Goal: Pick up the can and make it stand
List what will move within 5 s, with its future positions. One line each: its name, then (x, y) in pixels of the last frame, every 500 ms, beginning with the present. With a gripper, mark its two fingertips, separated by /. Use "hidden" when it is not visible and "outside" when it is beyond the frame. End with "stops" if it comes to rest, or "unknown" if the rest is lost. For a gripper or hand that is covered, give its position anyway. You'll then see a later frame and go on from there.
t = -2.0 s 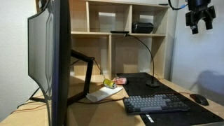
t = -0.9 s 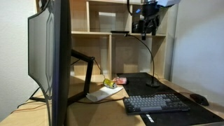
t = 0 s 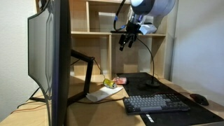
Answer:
gripper: (129, 46)/(122, 49) (124, 58)/(116, 61) (111, 64)/(103, 65) (111, 66)/(104, 68) (109, 66)/(102, 67) (111, 68)/(103, 69) (112, 69)/(104, 70) (111, 70)/(103, 70) (111, 70)/(103, 70) (112, 71)/(104, 72) (118, 80)/(111, 83)

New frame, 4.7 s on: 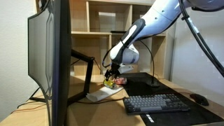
gripper: (114, 78)/(107, 80) (119, 81)/(111, 84) (118, 83)/(110, 86) (120, 72)/(113, 73) (118, 72)/(111, 72) (118, 75)/(112, 76) (114, 80)/(107, 81) (111, 85)/(103, 86) (115, 83)/(106, 83) (112, 84)/(103, 82) (114, 82)/(105, 79)

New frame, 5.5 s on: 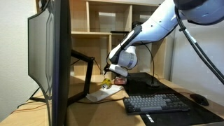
yellow can: (106, 84) (107, 83) (107, 83) (107, 83) (106, 83) (106, 83) (111, 78) (118, 74) (120, 75) (116, 74) (108, 73)
gripper: (114, 78)/(105, 74) (113, 82)/(104, 79) (110, 84)/(101, 81) (111, 84)/(102, 82) (110, 85)/(101, 83) (109, 85)/(102, 83) (111, 79)/(105, 77) (125, 76)/(118, 75) (126, 76)/(118, 73) (119, 75)/(110, 72) (113, 75)/(105, 71)

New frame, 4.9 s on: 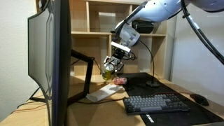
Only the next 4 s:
yellow can: (108, 72) (108, 79) (107, 83) (106, 84) stops
gripper: (112, 74)/(105, 71) (113, 82)/(106, 78) (109, 85)/(104, 81) (107, 84)/(102, 80) (105, 79)/(102, 75) (106, 85)/(104, 82) (106, 87)/(104, 84) (109, 88)/(106, 84) (113, 89)/(108, 84)

